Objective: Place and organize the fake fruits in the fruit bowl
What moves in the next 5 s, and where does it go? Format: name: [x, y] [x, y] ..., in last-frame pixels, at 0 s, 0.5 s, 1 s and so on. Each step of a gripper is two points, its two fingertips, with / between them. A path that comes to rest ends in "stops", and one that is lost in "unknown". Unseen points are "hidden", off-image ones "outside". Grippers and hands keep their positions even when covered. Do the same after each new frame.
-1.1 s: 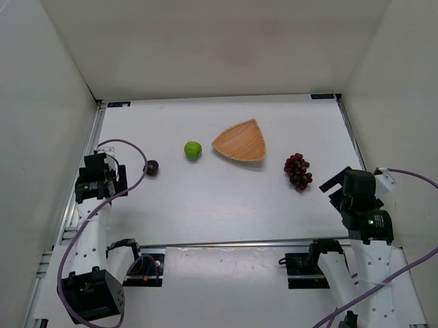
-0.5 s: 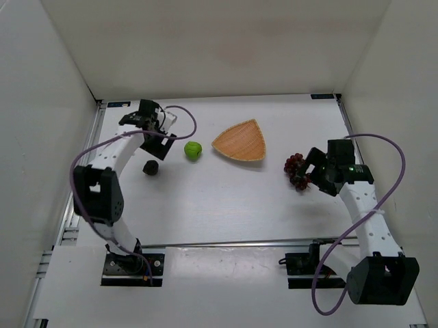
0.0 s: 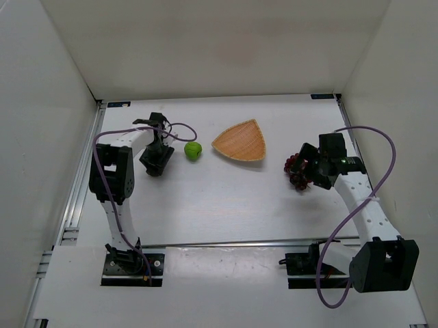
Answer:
dark purple plum: [151, 167] hidden hidden [237, 139] [238, 142] [236, 143] [229, 144] [227, 144] [227, 144] [226, 143] [226, 140]
green apple: [193, 150] [193, 150] [193, 150] [193, 150] [193, 150] [193, 150] [192, 149] [197, 142] hidden hidden [232, 148]
bunch of dark red grapes: [298, 172] [298, 172] [298, 172] [298, 171] [289, 137] [259, 133] [247, 141] stops
robot's left gripper: [150, 169]/[161, 174] [174, 128]/[185, 135] [233, 135]/[241, 145] [227, 126]/[241, 140] [167, 140]/[185, 149] [177, 140]/[195, 148] [182, 149]/[197, 158] [186, 146]/[197, 153] [226, 134]/[236, 143] [232, 143]/[244, 156] [227, 133]/[241, 148]
robot's right gripper: [292, 170]/[314, 181] [290, 167]/[312, 178] [291, 164]/[314, 172] [292, 172]/[306, 176] [293, 132]/[296, 133] [253, 125]/[257, 126] [244, 129]/[264, 134] [257, 131]/[279, 136] [266, 140]/[288, 146] [279, 138]/[300, 147] [283, 136]/[304, 146]

